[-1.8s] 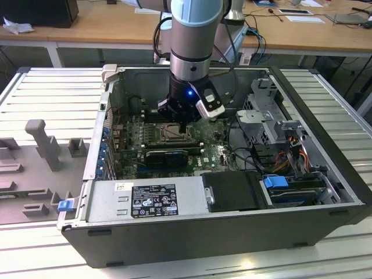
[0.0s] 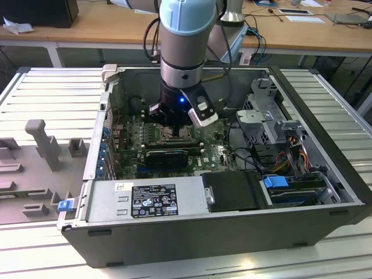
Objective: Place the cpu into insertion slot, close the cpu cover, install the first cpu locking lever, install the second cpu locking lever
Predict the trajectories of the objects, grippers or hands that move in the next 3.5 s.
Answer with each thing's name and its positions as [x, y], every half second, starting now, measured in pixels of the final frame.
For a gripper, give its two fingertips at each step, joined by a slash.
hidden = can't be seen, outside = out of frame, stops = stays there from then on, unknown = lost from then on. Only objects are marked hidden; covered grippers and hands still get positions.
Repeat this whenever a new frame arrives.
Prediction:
gripper: [177, 134]/[177, 134] [171, 137]/[170, 137] [167, 138]/[166, 138] [164, 141]/[164, 141] [162, 142]/[162, 142] [161, 142]/[161, 142] [160, 142]/[160, 142] [160, 139]/[160, 139]

